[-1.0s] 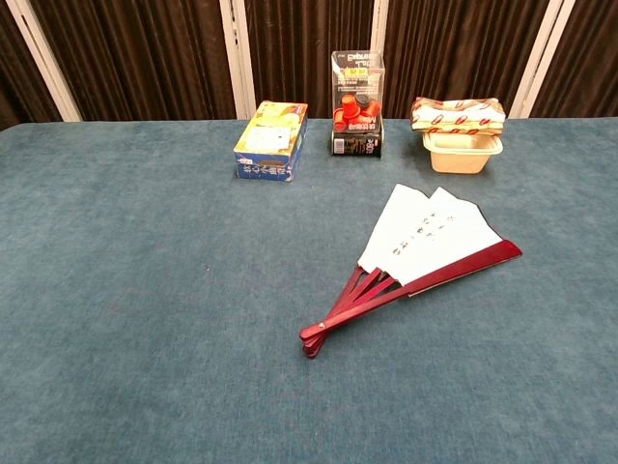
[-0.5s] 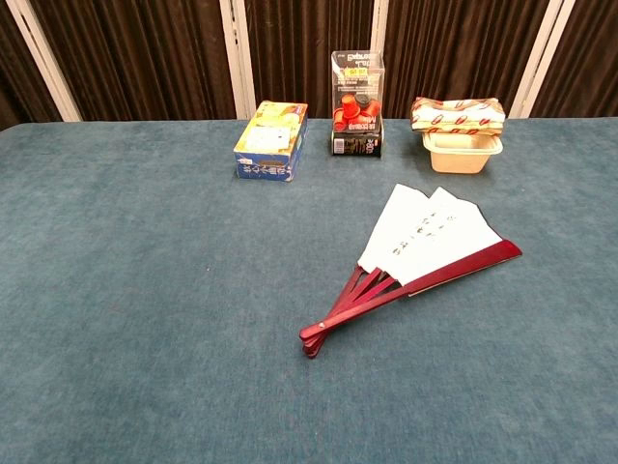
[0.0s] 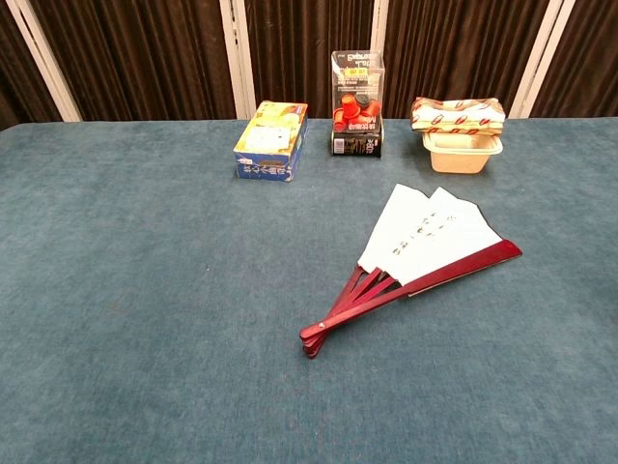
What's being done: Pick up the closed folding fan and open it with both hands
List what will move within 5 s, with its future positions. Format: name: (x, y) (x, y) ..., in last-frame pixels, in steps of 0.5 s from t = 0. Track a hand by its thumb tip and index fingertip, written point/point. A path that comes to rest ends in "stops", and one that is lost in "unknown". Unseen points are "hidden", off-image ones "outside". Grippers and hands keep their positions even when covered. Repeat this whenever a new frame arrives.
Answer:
red and white folding fan: (419, 256) (419, 256) (419, 256) (419, 256) (419, 256) (419, 256) (421, 262) (406, 230) (415, 158) (402, 121) (382, 102)
left robot hand: outside outside outside outside outside outside outside outside outside (12, 111)/(43, 0) (124, 134)/(151, 56)
right robot hand: outside (568, 294)/(539, 234) (485, 320)/(472, 279) (432, 323)/(425, 289) (406, 323)/(397, 286) (386, 320)/(380, 291) (385, 312)/(382, 300) (379, 251)/(379, 240) (400, 112)/(409, 100) (390, 53)/(402, 38) (369, 19)/(382, 6)

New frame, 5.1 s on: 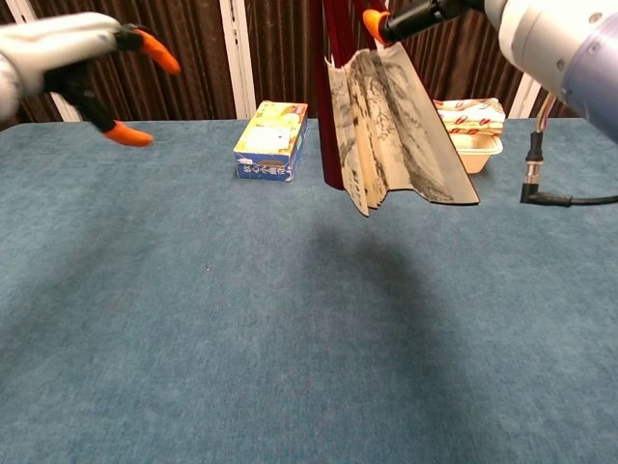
red and white folding fan: (379, 99) (363, 79) (332, 66) (324, 61) (312, 63) (333, 71) (364, 82) (369, 102) (356, 127) (323, 174) (295, 285)
left robot hand: (152, 140)/(178, 71) (233, 144)/(254, 80) (274, 149)/(282, 96) (266, 138)/(265, 111) (223, 114)/(221, 102) (169, 81)/(169, 68) (133, 64)/(133, 52) (129, 77)/(130, 67) (118, 99)/(121, 85) (94, 142)/(103, 122) (90, 168)/(127, 63)
right robot hand: (365, 13)/(378, 0) outside outside outside outside outside (444, 12)/(453, 7) (463, 44)/(473, 26) (474, 77)/(471, 46) (493, 143)/(460, 72) (489, 202)/(445, 73)

